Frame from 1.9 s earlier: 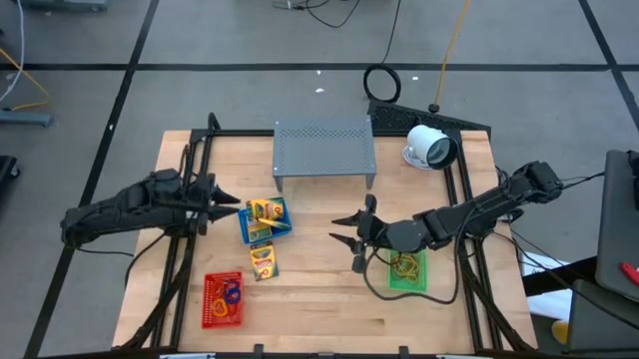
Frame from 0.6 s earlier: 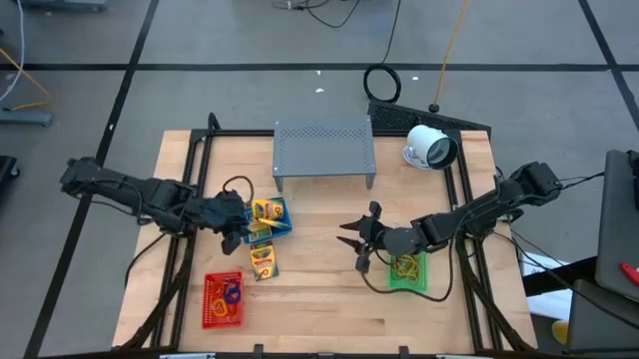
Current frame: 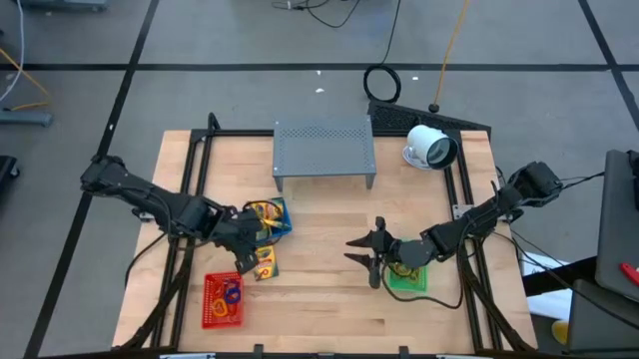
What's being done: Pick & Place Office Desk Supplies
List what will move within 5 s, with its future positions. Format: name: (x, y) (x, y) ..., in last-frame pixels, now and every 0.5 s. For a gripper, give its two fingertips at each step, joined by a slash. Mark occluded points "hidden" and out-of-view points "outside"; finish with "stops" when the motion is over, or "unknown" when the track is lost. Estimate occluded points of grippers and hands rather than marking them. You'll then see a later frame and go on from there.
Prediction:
blue basket of crayon boxes: (265, 220) (265, 220) (265, 220) (264, 220) (255, 219) (242, 216) (237, 214) stops
robot's left gripper: (254, 241)/(258, 250) (280, 240)/(283, 249) (297, 219)/(300, 228) (302, 221)/(304, 230) (288, 217)/(290, 226) (271, 214)/(273, 224) (263, 215)/(265, 224) (277, 231)/(279, 241) (246, 245)/(251, 254) (244, 250)/(246, 255) (247, 258)/(247, 258)
robot's right gripper: (343, 253)/(345, 244) (349, 269)/(349, 259) (348, 268)/(349, 260) (349, 269)/(349, 261) (349, 269)/(349, 261) (349, 269)/(349, 261) (349, 269)/(349, 261) (350, 271)/(350, 264) (352, 276)/(352, 269) (354, 281)/(354, 273) (354, 281)/(354, 274)

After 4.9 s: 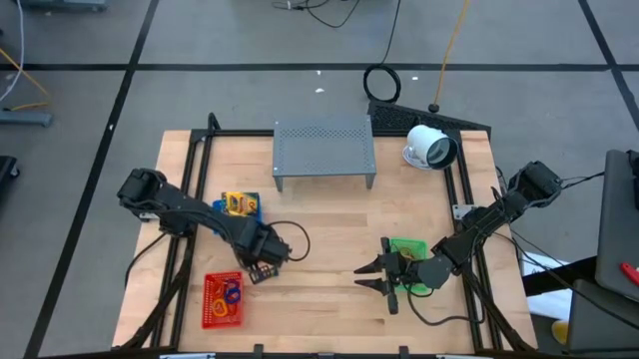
yellow crayon box: (264, 260) (264, 260) (264, 260) (264, 260) (280, 263) (297, 264) stops
robot's left gripper: (247, 257)/(247, 257) (247, 259)/(247, 259) (242, 260)/(242, 260) (249, 260)/(249, 260) (264, 260)/(265, 261) (282, 264)/(282, 264) (282, 260)/(283, 261) (276, 256)/(276, 256) (285, 260)/(285, 261) (283, 263)/(284, 265) (289, 255)/(292, 266)

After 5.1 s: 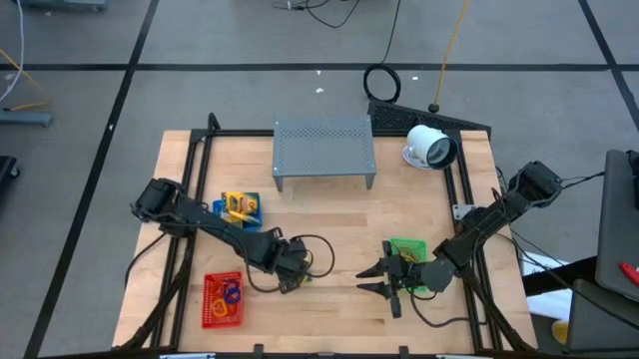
robot's left gripper: (288, 253)/(293, 267) (291, 240)/(297, 256) (287, 246)/(293, 263) (287, 247)/(293, 263) (285, 234)/(289, 251) (261, 222)/(260, 238) (260, 210)/(263, 225) (262, 210)/(264, 223) (277, 218)/(279, 231) (304, 225)/(309, 240) (307, 224)/(318, 234)
robot's right gripper: (357, 285)/(356, 278) (357, 285)/(356, 277) (353, 278)/(353, 270) (353, 278)/(353, 270) (353, 278)/(352, 270) (347, 264)/(347, 257) (346, 247)/(347, 239) (401, 228)/(400, 223) (422, 217)/(421, 212) (412, 225)/(411, 220) (412, 226)/(410, 221)

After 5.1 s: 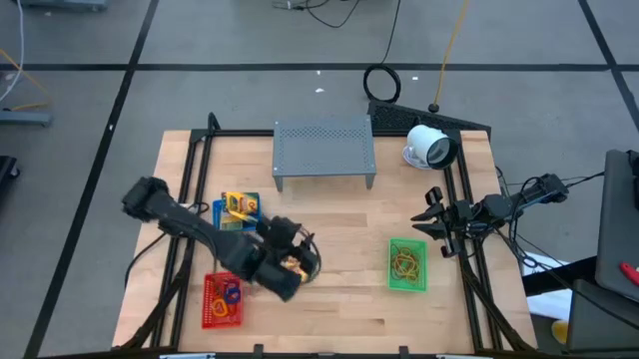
robot's left gripper: (303, 224)/(315, 234) (316, 240)/(329, 247) (323, 262)/(338, 269) (297, 276)/(312, 279) (301, 269)/(315, 268) (298, 262)/(317, 260) (292, 266)/(316, 261) (286, 268)/(312, 263) stops

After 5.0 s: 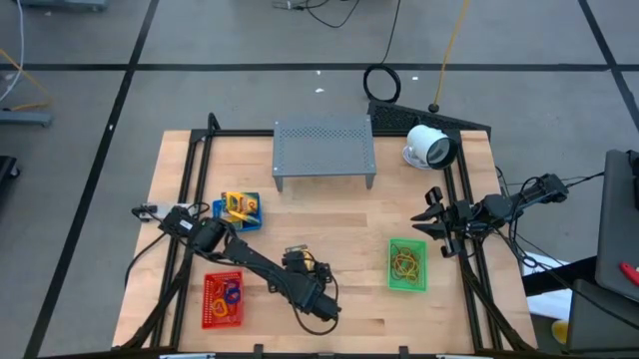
yellow crayon box: (299, 264) (299, 264) (299, 264) (299, 264) (299, 264) (299, 264) (302, 263) (307, 262) (304, 254) (299, 243) (293, 223)
robot's left gripper: (284, 269)/(309, 265) (284, 271)/(309, 267) (284, 271)/(309, 267) (287, 271)/(312, 267) (287, 271)/(312, 267) (288, 271)/(313, 266) (294, 269)/(311, 266) (296, 267)/(312, 265) (291, 262)/(308, 259) (285, 253)/(301, 249) (291, 235)/(307, 230)

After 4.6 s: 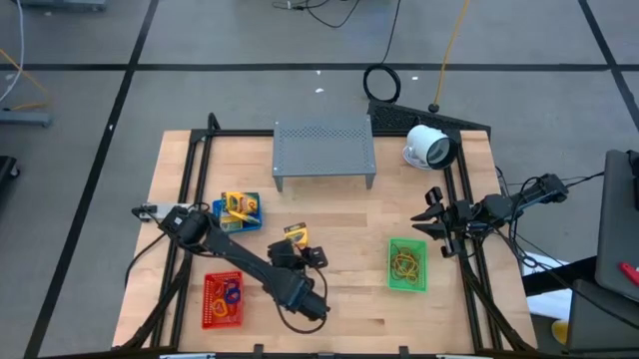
yellow crayon box: (299, 240) (292, 219) (283, 200) (265, 193) (246, 186) (233, 182) (237, 188) (239, 197) (238, 202) (238, 204) hidden
robot's left gripper: (286, 250)/(303, 246) (292, 230)/(308, 225) (267, 208)/(281, 201) (231, 198)/(244, 188) (225, 193)/(240, 182) (224, 194)/(238, 184) (229, 202)/(243, 191) (230, 209)/(245, 197) (228, 213)/(246, 197) (231, 204)/(251, 188) (238, 194)/(261, 182)

